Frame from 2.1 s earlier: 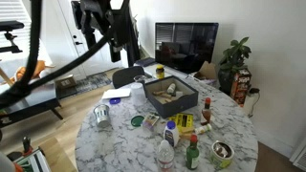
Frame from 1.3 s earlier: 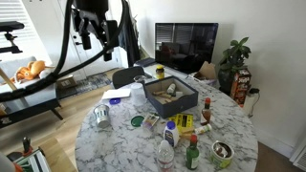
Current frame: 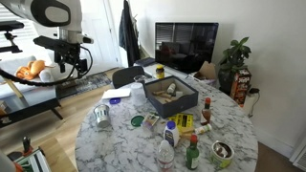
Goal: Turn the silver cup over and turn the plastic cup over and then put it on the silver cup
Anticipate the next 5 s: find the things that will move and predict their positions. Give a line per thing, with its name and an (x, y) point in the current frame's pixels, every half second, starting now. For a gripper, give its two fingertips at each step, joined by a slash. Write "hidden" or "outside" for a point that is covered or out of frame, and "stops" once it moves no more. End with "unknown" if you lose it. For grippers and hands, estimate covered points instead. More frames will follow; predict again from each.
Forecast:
gripper: (80, 79)/(65, 73) (87, 85)/(75, 78) (98, 102)/(93, 94) (99, 110)/(99, 100) (99, 109)/(100, 99) (98, 108)/(102, 98) (99, 110)/(106, 100) (95, 116)/(106, 107) (92, 119)/(105, 112) (95, 120)/(108, 114) (99, 124)/(110, 117)

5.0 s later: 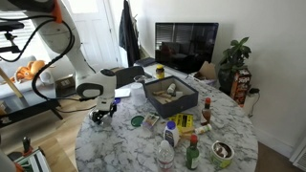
silver cup: (103, 118) (108, 116) (112, 113) (116, 109) (116, 105) (115, 104) (113, 104) (114, 102) (114, 102) (114, 102) (114, 104)
gripper: (99, 124)/(110, 117) (104, 123)/(113, 117) (115, 118)/(120, 110) (123, 112)/(126, 104) (122, 108)/(125, 100) (120, 105)/(120, 98) (121, 102)/(117, 97) (122, 100)/(118, 96) (121, 98)/(115, 95) (119, 97)/(112, 94) (120, 97)/(111, 95)

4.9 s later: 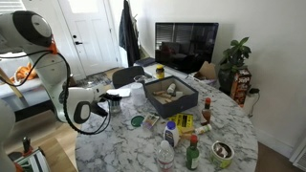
gripper: (120, 98)/(111, 95) (119, 94)/(109, 92) (119, 87)/(108, 87) (119, 87)/(108, 86) (124, 81)/(113, 80) (135, 79)/(124, 78) (134, 82)/(123, 81) (138, 84)/(127, 84) (141, 87)/(131, 86) stops

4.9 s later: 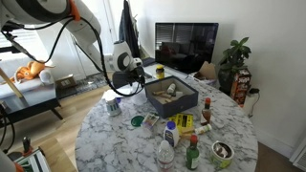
translucent plastic cup: (139, 94) (140, 93) (139, 92) (132, 88) (124, 83) (118, 83) (114, 86) (110, 88) (107, 93) (109, 95) (110, 99)
gripper: (143, 87)/(133, 86) (144, 86)/(134, 85) (144, 86)/(134, 84) (140, 81)/(131, 79) (131, 77)/(120, 75) (115, 74)/(103, 74) (113, 72)/(100, 74) (113, 79)/(100, 80) (110, 82)/(96, 83) (112, 85)/(99, 86) (114, 89)/(101, 89)

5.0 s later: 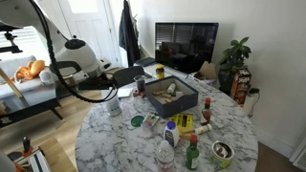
translucent plastic cup: (110, 99) (111, 101) (109, 104) (108, 106) (109, 108) stops
gripper: (114, 89)/(101, 89) (115, 90)/(101, 91) (112, 97)/(98, 95) (112, 101)/(99, 98) (114, 103)/(101, 99) (115, 104)/(102, 101) (115, 113)/(102, 111) (117, 115)/(103, 114) (117, 97)/(102, 98) (106, 83)/(90, 83) (98, 71)/(82, 71)

